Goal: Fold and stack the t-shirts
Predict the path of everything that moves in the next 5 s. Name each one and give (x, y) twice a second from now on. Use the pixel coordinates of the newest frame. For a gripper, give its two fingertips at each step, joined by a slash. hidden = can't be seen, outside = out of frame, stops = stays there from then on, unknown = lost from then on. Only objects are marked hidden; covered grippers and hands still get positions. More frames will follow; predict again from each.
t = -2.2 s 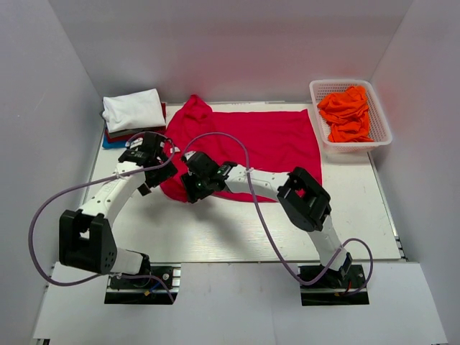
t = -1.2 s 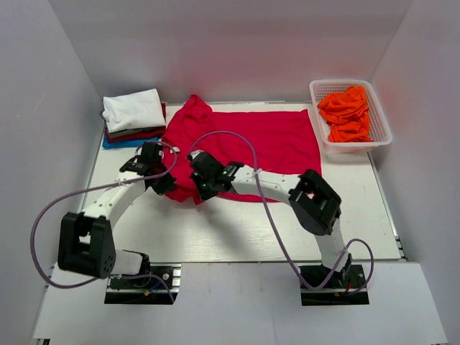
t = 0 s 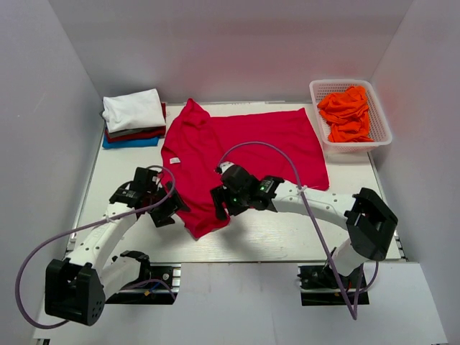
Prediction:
red t-shirt: (236, 158) (236, 158) (237, 159) (240, 163) (239, 166) (235, 171) stops
robot's left gripper: (175, 221)/(190, 210) (185, 227)/(195, 220) (188, 238)/(188, 238) (192, 223)/(196, 221) (210, 236)/(213, 235) (186, 250)/(190, 248) (179, 211)/(204, 205) (175, 174)/(196, 168) (159, 155)/(178, 147) (164, 148)/(183, 140) (186, 122)/(204, 114)
robot's right gripper: (216, 215)/(232, 208) (218, 214)/(229, 214) (234, 227)/(236, 226) (226, 221)/(246, 214) (256, 190)/(278, 191) (266, 184)/(287, 188) (277, 179)/(298, 183) (283, 181)/(304, 184) (286, 181)/(306, 185) (282, 185)/(301, 188) (280, 173)/(299, 175)

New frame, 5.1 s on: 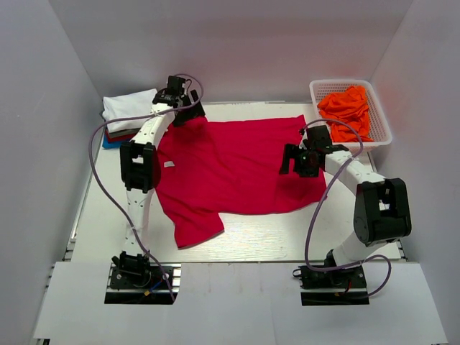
robot's left gripper: (185, 124)/(203, 116) (191, 121)/(198, 118) (203, 114)/(203, 114) (202, 104)/(218, 101) (186, 117)/(205, 111) (183, 125)/(201, 119) (170, 124)/(188, 116) (175, 121)/(191, 114) (166, 113)/(186, 104) (153, 214)/(173, 200) (165, 240)/(177, 225)
robot's right gripper: (280, 173)/(299, 175) (282, 172)/(302, 174) (281, 171)/(300, 173) (280, 168)/(299, 171) (280, 152)/(300, 155) (274, 132)/(293, 134) (280, 137)/(299, 139) (278, 136)/(297, 136) (275, 129)/(297, 129) (299, 180)/(320, 187) (311, 194)/(331, 207)

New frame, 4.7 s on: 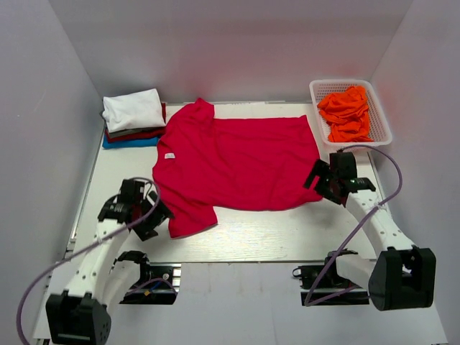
red t-shirt: (231, 166) (231, 166) (231, 167) (231, 170) (230, 173) (230, 173) (230, 173) (230, 173) (230, 174) (231, 178) (234, 168)
robot's left gripper: (158, 233)/(174, 217) (172, 232)/(178, 224) (176, 231)/(176, 231) (174, 228)/(174, 228) (174, 239)/(174, 239) (173, 235)/(173, 235) (171, 233)/(171, 233) (171, 234)/(171, 234) (170, 234)/(170, 234) (173, 231)/(173, 231) (176, 174)/(176, 174)
robot's right gripper: (305, 185)/(326, 196) (312, 199)/(330, 212) (310, 192)/(320, 199) (317, 208)/(317, 208) (315, 217)/(319, 221) (314, 204)/(318, 207) (317, 209)/(317, 209) (315, 200)/(324, 205) (316, 201)/(316, 201) (319, 213)/(319, 213) (321, 184)/(321, 184)

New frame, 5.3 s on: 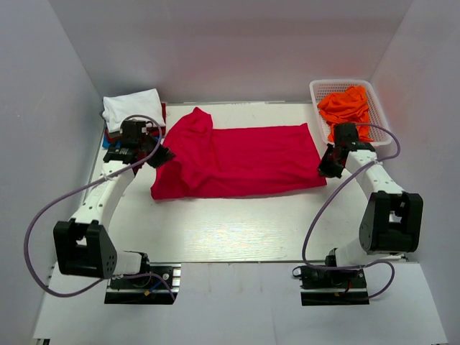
red t-shirt: (236, 160) (236, 160) (236, 159) (238, 161) (240, 166) (242, 172) stops
robot's left gripper: (173, 155)/(173, 155) (167, 154)/(175, 145) (164, 156)/(180, 142) (172, 193)/(187, 179) (152, 216)/(167, 198) (159, 193)/(175, 178) (186, 191)/(201, 181) (194, 186)/(196, 185) (205, 164)/(206, 164) (216, 159)/(230, 161) (189, 164)/(211, 165)
robot's right gripper: (321, 175)/(321, 175) (318, 166)/(319, 166) (308, 157)/(329, 166) (293, 172)/(312, 179) (298, 185)/(316, 194) (302, 187)/(322, 194) (302, 185)/(323, 193) (305, 183)/(325, 192) (308, 185)/(329, 194) stops

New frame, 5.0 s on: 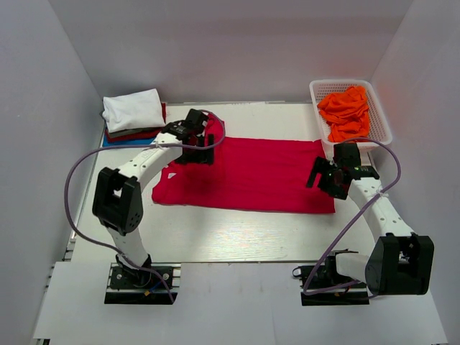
red t-shirt: (241, 172) (241, 172) (241, 172) (241, 172) (241, 172) (241, 172) (241, 172) (237, 179) (234, 187) (233, 193) (233, 193)
robot's left gripper: (187, 164)/(209, 164) (181, 174)/(196, 166) (188, 172)/(193, 168) (190, 171)/(190, 171) (194, 160)/(194, 160) (191, 156)/(208, 150) (178, 163)/(199, 156) (167, 195)/(185, 182) (162, 229)/(179, 212) (167, 157)/(187, 146) (180, 144)/(188, 141)
robot's right gripper: (307, 186)/(329, 194) (307, 186)/(329, 194) (308, 187)/(330, 194) (309, 187)/(331, 194) (309, 187)/(331, 194) (310, 187)/(332, 195) (303, 185)/(323, 192) (297, 198)/(316, 207) (297, 206)/(316, 216) (305, 164)/(326, 170) (300, 151)/(321, 155)

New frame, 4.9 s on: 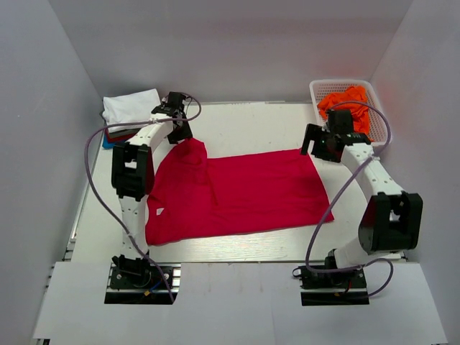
red t-shirt: (233, 193) (233, 193) (232, 192) (232, 192) (233, 193) (236, 198) (238, 204) (239, 208) stops
robot's left gripper: (178, 143)/(187, 140) (185, 146)/(185, 146) (178, 134)/(178, 134) (175, 138)/(175, 138) (170, 146)/(170, 146) (163, 182)/(163, 182) (162, 217)/(162, 217) (154, 231)/(154, 231) (146, 239)/(161, 218) (162, 192)/(179, 179) (176, 210)/(186, 205)
robot's right gripper: (301, 153)/(323, 158) (299, 150)/(320, 154) (294, 147)/(313, 152) (291, 146)/(308, 151) (300, 148)/(300, 148) (308, 155)/(308, 155) (315, 171)/(315, 171) (323, 175)/(323, 175) (317, 175)/(333, 182) (301, 169)/(322, 176) (295, 180)/(316, 187)

